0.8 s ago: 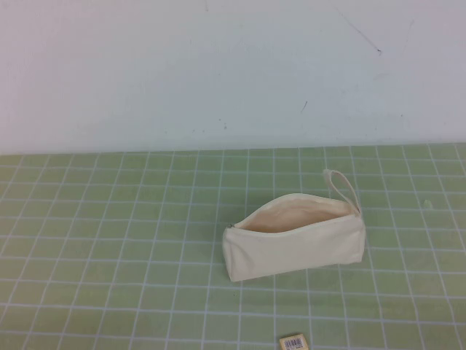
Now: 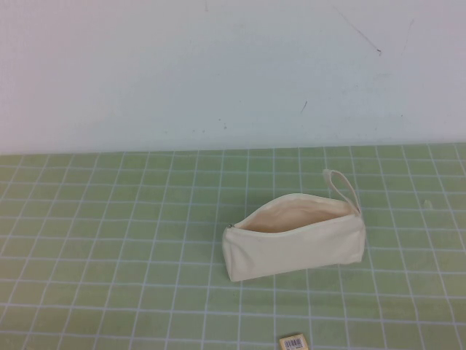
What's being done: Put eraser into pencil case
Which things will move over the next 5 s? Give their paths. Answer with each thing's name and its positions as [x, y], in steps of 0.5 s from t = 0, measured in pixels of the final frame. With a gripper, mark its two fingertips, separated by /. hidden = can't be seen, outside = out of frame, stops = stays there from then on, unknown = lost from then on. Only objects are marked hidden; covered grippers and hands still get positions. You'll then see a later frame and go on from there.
robot's right gripper: outside outside outside outside [397, 330]/[397, 330] outside/[298, 346] outside/[288, 341] outside/[293, 330] [291, 318]/[288, 300] [291, 210]/[296, 196] [296, 228]/[306, 205]

